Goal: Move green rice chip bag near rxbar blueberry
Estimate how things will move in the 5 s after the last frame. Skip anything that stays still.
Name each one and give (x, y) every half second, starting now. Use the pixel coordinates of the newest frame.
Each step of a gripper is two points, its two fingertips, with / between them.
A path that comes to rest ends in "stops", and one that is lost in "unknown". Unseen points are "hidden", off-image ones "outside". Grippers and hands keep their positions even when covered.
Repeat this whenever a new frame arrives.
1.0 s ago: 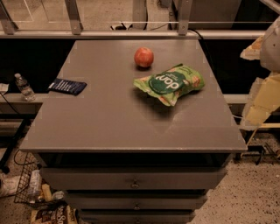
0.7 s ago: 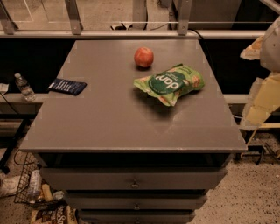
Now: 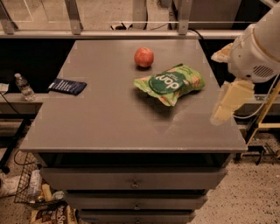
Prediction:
green rice chip bag: (170, 84) (170, 84) (170, 84) (170, 84) (170, 84) (170, 84) (170, 84) (170, 85) (174, 84) (173, 76) (172, 73)
robot gripper with yellow fingers: (214, 123)/(212, 58) (197, 118)/(195, 61) (188, 117)/(187, 63) (181, 116)/(180, 64) (174, 113)/(172, 61) (170, 117)/(167, 68) (168, 115)/(166, 73) (168, 111)/(166, 77) (169, 97)/(169, 76) (171, 78)/(172, 63) (171, 72)/(172, 58)

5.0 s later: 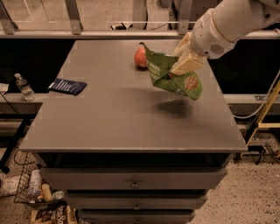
green rice chip bag: (172, 73) (158, 76) (135, 79) (120, 74) (106, 70) (94, 67) (87, 68) (82, 68) (81, 69) (81, 70) (82, 72)
robot gripper with yellow fingers: (171, 72)/(172, 58) (158, 74)/(158, 60) (136, 75)/(133, 61) (122, 71)/(119, 57) (108, 66)/(104, 54) (97, 63)/(92, 51) (90, 63)/(85, 51) (85, 64)/(80, 52) (83, 64)/(78, 53) (83, 66)/(76, 53) (86, 71)/(73, 49)

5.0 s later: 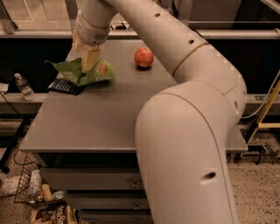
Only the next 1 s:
robot gripper with yellow fingers: (86, 71)/(73, 49) (95, 77)/(70, 37) (103, 75)/(75, 29)

